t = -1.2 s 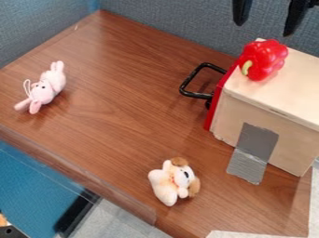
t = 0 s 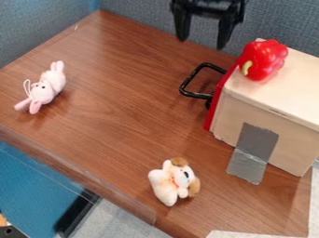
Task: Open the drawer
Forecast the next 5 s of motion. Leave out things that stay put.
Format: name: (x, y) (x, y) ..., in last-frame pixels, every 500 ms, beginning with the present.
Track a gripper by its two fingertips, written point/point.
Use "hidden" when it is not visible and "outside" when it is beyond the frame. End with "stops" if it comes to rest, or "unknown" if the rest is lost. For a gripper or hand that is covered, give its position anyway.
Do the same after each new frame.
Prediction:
wooden drawer with red front and black handle: (263, 105) (263, 105) (262, 104) (257, 102) (246, 97) (233, 92) (220, 87) (218, 86) stops
black robot gripper: (182, 41)/(220, 49) (173, 62)/(207, 71) (169, 82)/(194, 89) (170, 95)/(183, 97) (164, 92)/(172, 94) (152, 88)/(159, 90) (139, 85)/(146, 87) (137, 82)/(145, 84) (132, 75)/(146, 78) (125, 54)/(152, 61) (124, 32)/(155, 40)

